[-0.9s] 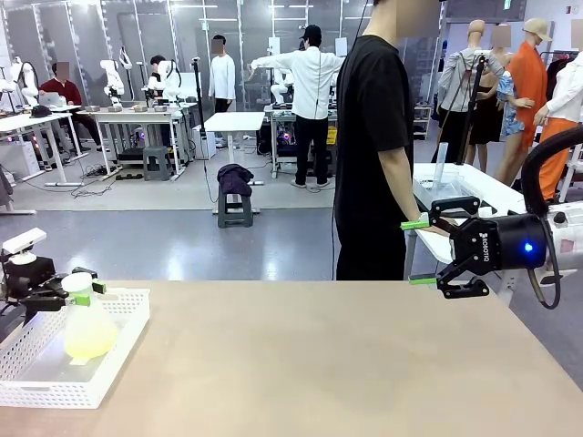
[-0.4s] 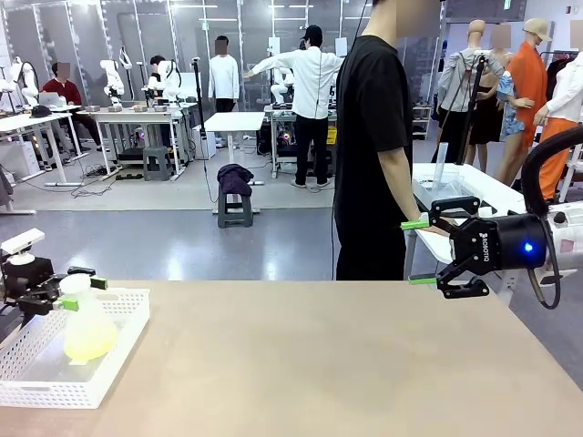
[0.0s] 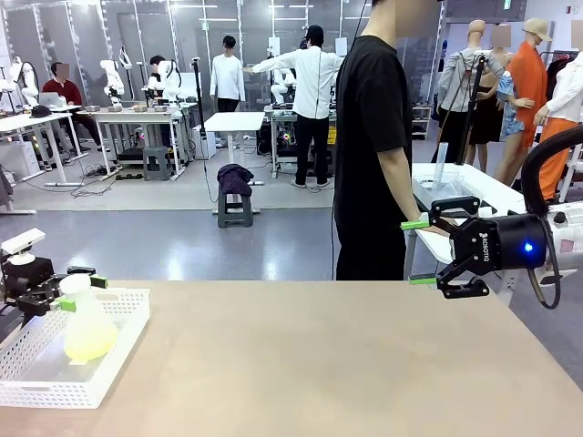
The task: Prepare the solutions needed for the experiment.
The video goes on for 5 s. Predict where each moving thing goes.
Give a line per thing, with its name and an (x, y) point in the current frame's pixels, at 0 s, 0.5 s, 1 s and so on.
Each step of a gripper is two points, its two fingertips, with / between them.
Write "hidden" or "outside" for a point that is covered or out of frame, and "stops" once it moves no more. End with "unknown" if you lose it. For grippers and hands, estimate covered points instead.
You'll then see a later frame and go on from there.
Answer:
robot's left gripper: (76, 307)/(105, 284) (76, 307)/(105, 284) (74, 307)/(103, 284) (50, 300)/(80, 275) (5, 269)/(39, 249) outside/(50, 210) (19, 179)/(72, 198) (20, 182)/(73, 203) (27, 190)/(75, 232) (90, 211)/(122, 256) (94, 202)/(125, 247)

